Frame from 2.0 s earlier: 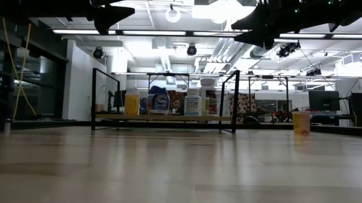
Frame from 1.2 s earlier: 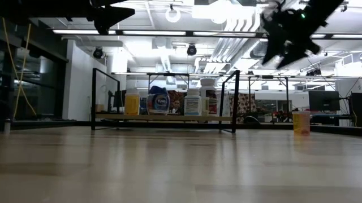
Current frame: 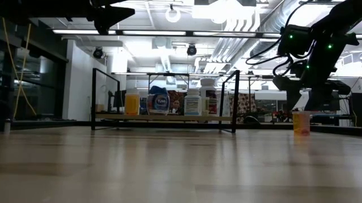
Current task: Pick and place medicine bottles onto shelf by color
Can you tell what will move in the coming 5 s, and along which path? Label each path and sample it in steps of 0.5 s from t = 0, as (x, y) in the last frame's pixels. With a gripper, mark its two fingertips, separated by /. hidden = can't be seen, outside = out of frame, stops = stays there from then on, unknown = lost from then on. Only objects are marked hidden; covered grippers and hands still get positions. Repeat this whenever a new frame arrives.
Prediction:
small yellow pill bottle: (298, 122) (297, 122) (296, 122) (296, 122) (294, 118) (281, 97) (268, 75) (245, 64) (206, 67) (203, 88) (196, 94)
robot's right gripper: (289, 111)/(305, 112) (289, 117)/(298, 117) (289, 118)/(298, 118) (289, 118)/(298, 118) (290, 118)/(297, 118) (289, 117)/(297, 116) (276, 90)/(283, 91) (242, 37)/(246, 40) (202, 61)/(206, 62) (197, 92)/(203, 92) (193, 89)/(198, 89)

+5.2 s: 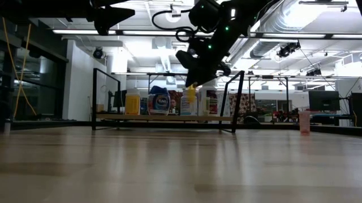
small yellow pill bottle: (192, 91) (188, 95) (184, 99) (185, 103) stops
robot's right gripper: (187, 87)/(192, 87) (186, 89)/(191, 90) (179, 96)/(184, 96) (179, 97)/(184, 97) (182, 100)/(187, 100) (180, 97)/(189, 96) (187, 77)/(194, 76) (215, 38)/(221, 45) (257, 47)/(269, 52) (288, 88)/(304, 85) (293, 106)/(306, 98)

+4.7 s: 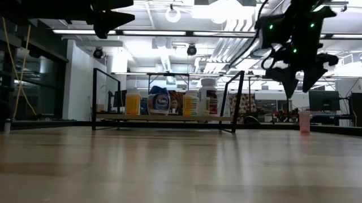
small pink pill bottle: (304, 123) (306, 123) (315, 123) (318, 123) (318, 123) (317, 123) (314, 122) (292, 112) (234, 90) (202, 90) (204, 104)
robot's right gripper: (289, 97)/(304, 92) (297, 110)/(309, 104) (300, 107)/(315, 106) (307, 111)/(324, 111) (308, 117)/(325, 115) (309, 119)/(318, 118) (309, 119)/(317, 117) (285, 111)/(290, 112) (227, 76)/(230, 80) (198, 89)/(203, 89) (200, 98)/(205, 99)

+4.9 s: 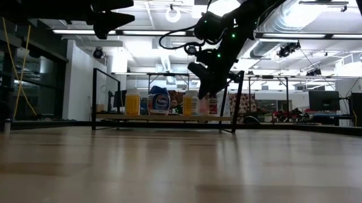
robot's right gripper: (200, 99)/(205, 99) (199, 101)/(204, 101) (197, 103)/(203, 103) (195, 101)/(205, 100) (188, 90)/(198, 91) (174, 57)/(177, 65) (239, 15)/(234, 31) outside outside outside outside

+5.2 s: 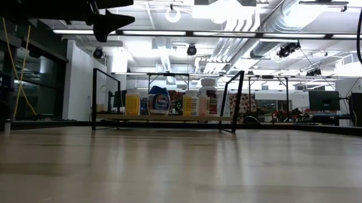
large amber supplement bottle: hidden hidden hidden hidden hidden hidden (341, 48) (179, 21) (176, 74) (176, 91) (177, 92)
robot's left gripper: (136, 19)/(135, 5) (136, 20)/(135, 6) (136, 19)/(135, 5) (136, 19)/(135, 5) (136, 19)/(135, 5) (136, 19)/(135, 5) (136, 20)/(135, 5) (136, 20)/(135, 5) (136, 14)/outside (131, 3)/outside (131, 3)/outside
robot's right gripper: outside outside outside outside outside outside outside outside/(206, 4) (181, 50)/(186, 51) (177, 71)/(182, 70) (176, 72)/(182, 72)

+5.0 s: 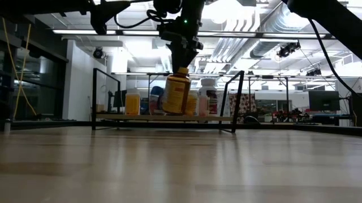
robot's left gripper: (131, 3)/outside (131, 3)/outside (131, 3)/outside (131, 3)/outside (131, 3)/outside (131, 3)/outside (131, 5)/outside (131, 8)/outside (131, 10)/outside (113, 14)/(109, 0) (100, 27)/(100, 27)
robot's right gripper: (176, 72)/(182, 72) (171, 70)/(177, 70) (168, 69)/(175, 69) (169, 71)/(176, 73) (169, 71)/(177, 73) (168, 71)/(177, 73) (187, 61)/(193, 62) (207, 27)/(210, 32) (235, 10)/(235, 24) (239, 19)/(238, 33) (239, 20)/(238, 34)

